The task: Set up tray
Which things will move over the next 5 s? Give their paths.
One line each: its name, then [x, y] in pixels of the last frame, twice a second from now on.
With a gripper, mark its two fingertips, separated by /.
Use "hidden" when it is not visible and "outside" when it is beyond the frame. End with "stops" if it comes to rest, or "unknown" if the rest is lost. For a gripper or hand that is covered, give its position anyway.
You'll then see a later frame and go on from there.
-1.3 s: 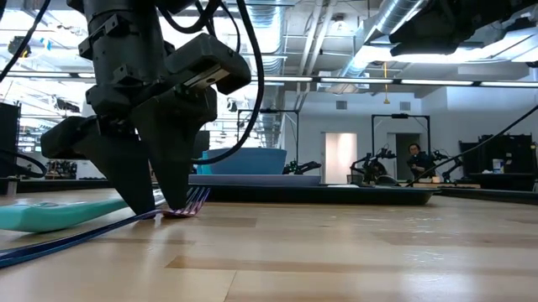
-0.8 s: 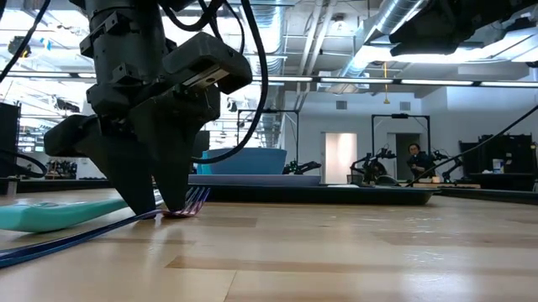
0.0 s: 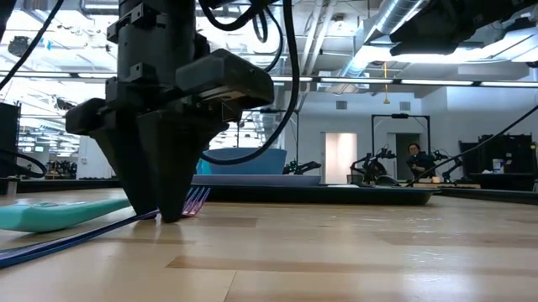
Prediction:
iridescent metal fork: [101, 231] [119, 191] [137, 152] [162, 114] [218, 85] [273, 57] [307, 40] [306, 40] [308, 41] [313, 47] [332, 76]
robot's left gripper: [123, 238]/[143, 242] [127, 241]/[128, 241] [146, 211]/[148, 211] [254, 129]/[256, 129] [290, 78]/[291, 77] [311, 39]/[312, 39] [322, 31]/[323, 31] [323, 30]/[324, 30] [323, 30]/[325, 29] [323, 30]/[325, 30] [340, 14]/[355, 2]
robot's right gripper: [390, 41]/[390, 53] [390, 41]/[390, 53] [391, 42]/[391, 54] [398, 41]/[397, 53] [405, 34]/[399, 52] [382, 25]/[379, 45] [353, 7]/[356, 26] [334, 16]/[339, 34] [333, 18]/[334, 24] [333, 14]/[333, 14] [334, 25]/[334, 25]

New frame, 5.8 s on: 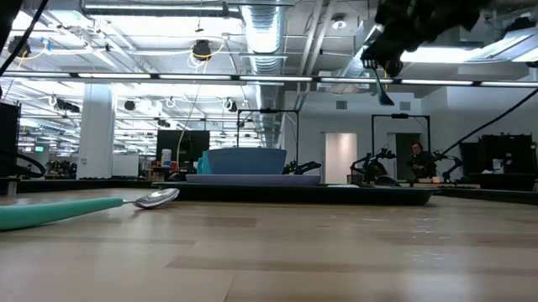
iridescent metal fork: [379, 83] [367, 126] [373, 148] [373, 152] [368, 159] [363, 171] [361, 174] stops
robot's left gripper: outside outside outside [217, 38]/[221, 33] [196, 53]/[194, 45] [199, 49]/[197, 39] stops
robot's right gripper: [361, 57]/[361, 57] [345, 109]/[345, 109] [352, 129]/[352, 129] [349, 127]/[349, 127] [346, 131]/[346, 131] [340, 154]/[340, 154] [342, 157]/[342, 157] [343, 157]/[343, 157] [344, 160]/[344, 161] stops

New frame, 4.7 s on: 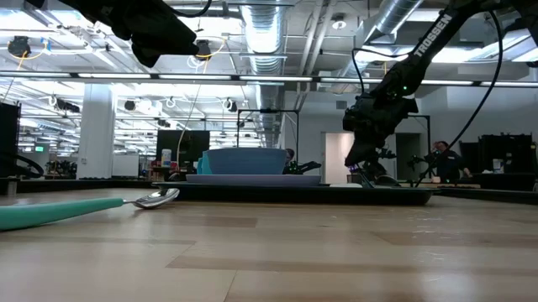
robot's right gripper: [346, 163]/[346, 164] [345, 162]/[345, 164] [345, 162]/[345, 164] [346, 165]/[346, 166] [346, 165]/[346, 166] [346, 165]/[346, 166] [346, 163]/[346, 168] [346, 163]/[346, 168] [345, 164]/[346, 169] [343, 159]/[343, 166] [340, 117]/[335, 126]

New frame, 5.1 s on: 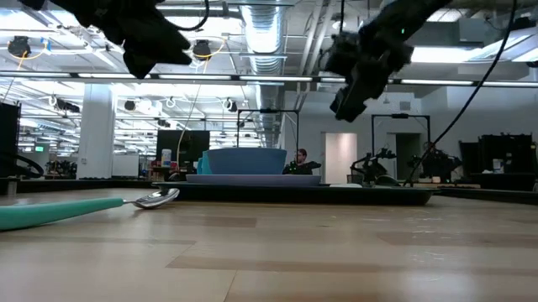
spoon with green handle: [84, 208] [84, 208] [84, 208] [84, 208] [84, 208] [85, 208] [86, 208] [87, 208] [92, 206] [109, 192] [145, 134]
robot's left gripper: [192, 59]/[190, 47] [182, 75]/[180, 63] [180, 107]/[186, 92] [140, 112]/[154, 101] [118, 119]/[131, 116] [111, 156]/[124, 156] [104, 190]/[119, 190] [101, 217]/[116, 216] [108, 218]/[110, 218] [128, 206]/[130, 205] [179, 124]/[181, 124]
robot's right gripper: [346, 106]/[339, 116] [397, 74]/[382, 90] [495, 145]/[477, 161] [394, 114]/[384, 125] [393, 99]/[382, 109] [406, 96]/[394, 106] [404, 98]/[392, 108] [404, 98]/[392, 108] [397, 118]/[386, 126] [380, 151]/[371, 155] [324, 106]/[321, 113]

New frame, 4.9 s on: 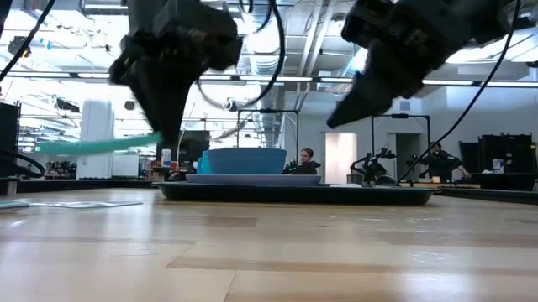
spoon with green handle: [141, 140] [162, 110] [183, 81] [187, 75] [187, 75] [187, 74] [187, 73] [186, 72] [186, 71] [186, 73] [189, 85]
robot's left gripper: [164, 147]/[166, 147] [198, 78]/[200, 78] [197, 79]/[198, 78] [197, 79]/[199, 78] [197, 79]/[199, 79] [201, 78]/[203, 78] stops
robot's right gripper: [336, 117]/[332, 123] [292, 85]/[295, 95] [269, 43]/[271, 55] [263, 47]/[266, 59] [259, 47]/[261, 59] [260, 55]/[261, 56] [261, 54]/[261, 56] [263, 51]/[264, 58] [268, 61]/[269, 68] [268, 68]/[268, 68] [269, 67]/[269, 67]

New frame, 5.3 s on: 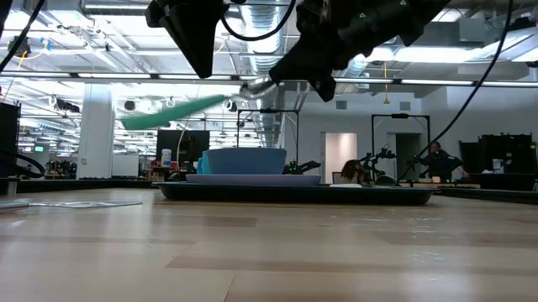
spoon with green handle: [200, 104] [268, 144] [324, 122] [338, 133] [346, 144] [342, 153] [337, 157] hidden hidden hidden hidden
robot's left gripper: [203, 78]/[204, 78] [205, 75]/[206, 75] [215, 22]/[216, 22] outside outside outside outside [229, 0]/outside outside outside [201, 14]/[202, 13]
robot's right gripper: [272, 75]/[272, 75] [289, 76]/[289, 76] [323, 63]/[323, 63] [341, 84]/[341, 84] [345, 98]/[345, 98] [340, 119]/[340, 119] [331, 121]/[331, 121] [343, 120]/[343, 120] [349, 115]/[349, 115] [369, 130]/[369, 130] [380, 157]/[380, 157]

